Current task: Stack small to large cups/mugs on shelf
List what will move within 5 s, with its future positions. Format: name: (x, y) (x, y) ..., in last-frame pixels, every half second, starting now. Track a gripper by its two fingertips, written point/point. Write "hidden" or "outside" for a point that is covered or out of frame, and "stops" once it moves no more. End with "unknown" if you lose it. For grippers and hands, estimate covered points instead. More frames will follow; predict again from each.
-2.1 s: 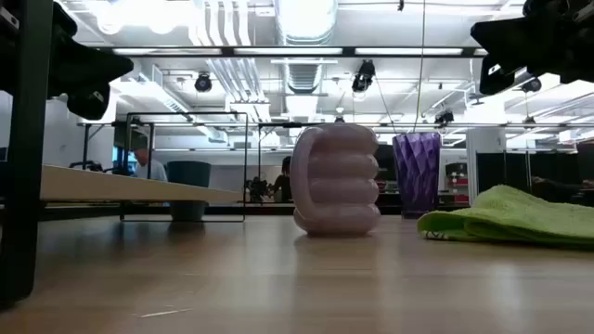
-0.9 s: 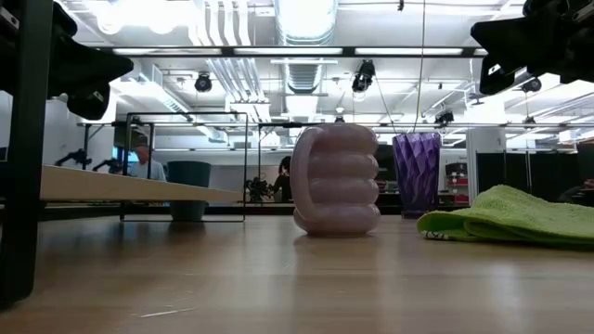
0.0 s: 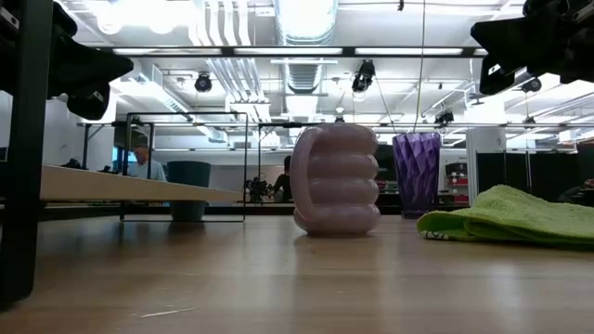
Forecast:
robot's left gripper: (126, 56)/(126, 56) (126, 56)/(126, 56) (126, 56)/(126, 56) (127, 55)/(127, 55) outside outside outside outside outside outside outside
robot's right gripper: (469, 33)/(469, 33) (469, 34)/(469, 34) (464, 37)/(464, 37) (453, 46)/(453, 46) outside outside outside (441, 2)/(441, 2) (425, 63)/(427, 64) (416, 122)/(419, 120) (415, 137)/(418, 135)

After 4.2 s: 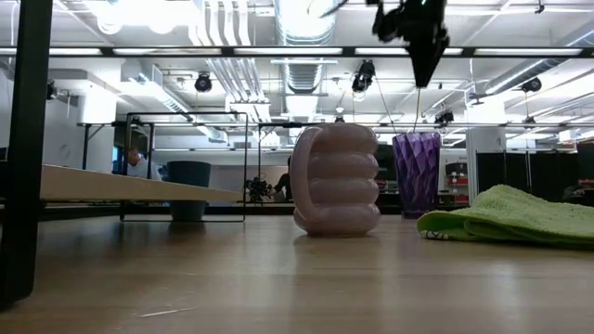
purple faceted tumbler: (418, 173) (418, 173) (418, 173) (418, 173) (418, 173) (418, 173) (417, 173) (351, 117) (284, 61) (241, 57) (213, 87)
robot's left gripper: outside outside outside outside outside outside outside outside outside outside (138, 3)/outside
robot's right gripper: (419, 90)/(421, 90) (415, 134)/(419, 132) (416, 132)/(419, 131) (414, 124)/(418, 124) (412, 124)/(416, 125) (406, 131)/(410, 132) (407, 142)/(408, 143) (360, 93)/(360, 93) outside (260, 25)/(260, 25) (233, 50)/(233, 50)

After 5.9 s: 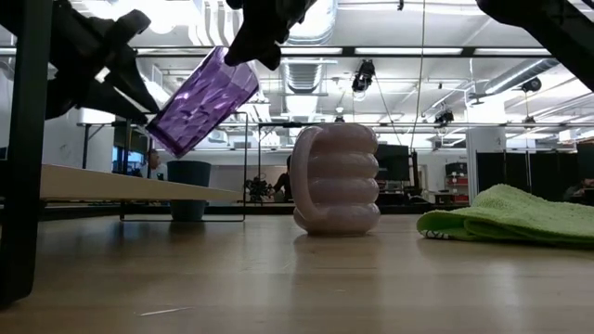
purple faceted tumbler: (204, 100) (202, 107) (200, 114) (198, 122) (198, 121) (198, 121) (195, 124) (189, 125) (179, 124) stops
robot's left gripper: (148, 100)/(157, 91) (149, 118)/(160, 109) (144, 131)/(155, 123) (136, 138)/(147, 132) (138, 146)/(150, 141) (141, 149)/(153, 144) (138, 154)/(150, 148) (120, 165)/(133, 161) (78, 166)/(92, 164) (65, 135)/(79, 132) (82, 74)/(93, 66)
robot's right gripper: (226, 62)/(226, 62) (223, 62)/(223, 62) (216, 75)/(216, 75) (212, 80)/(212, 80) (212, 80)/(212, 80) (206, 76)/(206, 76) (198, 81)/(199, 84) (193, 75)/(195, 79) (189, 71)/(191, 75) (192, 37)/(194, 42) (290, 34)/(291, 39)

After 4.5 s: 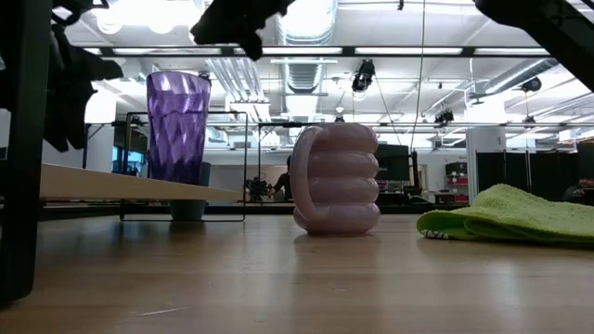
pink ribbed mug: (336, 179) (336, 179) (336, 179) (336, 179) (340, 179) (345, 180) (345, 180) (345, 180) (345, 180) (308, 150) (215, 53)
robot's left gripper: (65, 135)/(79, 132) (82, 74)/(93, 66) outside outside outside outside outside outside stops
robot's right gripper: (192, 37)/(194, 42) (290, 34)/(291, 39) (338, 81)/(340, 87) (358, 133)/(361, 137) (350, 145)/(353, 147) (328, 121)/(329, 123) (329, 131)/(330, 133) (333, 138)/(334, 139) (341, 155)/(341, 156) (330, 155)/(330, 155) (240, 53)/(240, 54)

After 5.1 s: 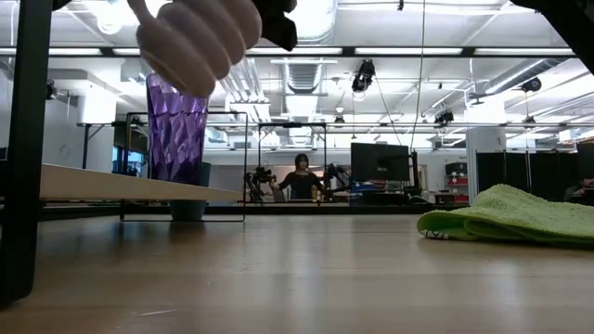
pink ribbed mug: (194, 31) (161, 25) (147, 22) (148, 15) (215, 35) (286, 36) (297, 17) (263, 4) (180, 15) (146, 47) (125, 59)
robot's left gripper: outside outside outside outside outside outside outside outside outside (117, 4)/outside (118, 27)/(121, 13)
robot's right gripper: (230, 48)/(230, 49) (199, 41)/(199, 42) (191, 55)/(192, 56) (183, 36)/(184, 37) (238, 48)/(239, 49) (286, 36)/(286, 37) (341, 40)/(341, 41) (286, 24)/(286, 25) (218, 28)/(219, 29) (191, 48)/(192, 49) (168, 72)/(168, 73)

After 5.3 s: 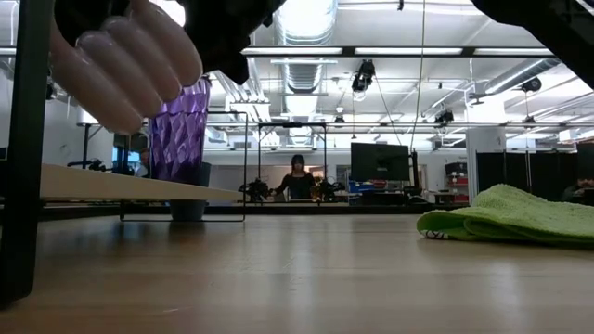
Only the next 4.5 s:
pink ribbed mug: (120, 61) (135, 102) (134, 107) (145, 107) (178, 113) (186, 118) (195, 118) (185, 108) (172, 93) (174, 95)
robot's left gripper: (115, 51)/(118, 36) (106, 67)/(109, 57) (107, 86)/(110, 79) (94, 89)/(97, 80) (101, 55)/(103, 32) (142, 49)/(137, 29) (151, 30)/(147, 8) (154, 28)/(151, 6) (159, 33)/(157, 13) (157, 27)/(157, 23)
robot's right gripper: (167, 74)/(168, 75) (181, 111)/(182, 112) (179, 115)/(180, 115) (184, 114)/(184, 115) (225, 121)/(226, 122) (238, 125)/(239, 126) (247, 127)/(248, 128) (238, 122)/(239, 123) (221, 105)/(222, 106) (226, 106)/(228, 109)

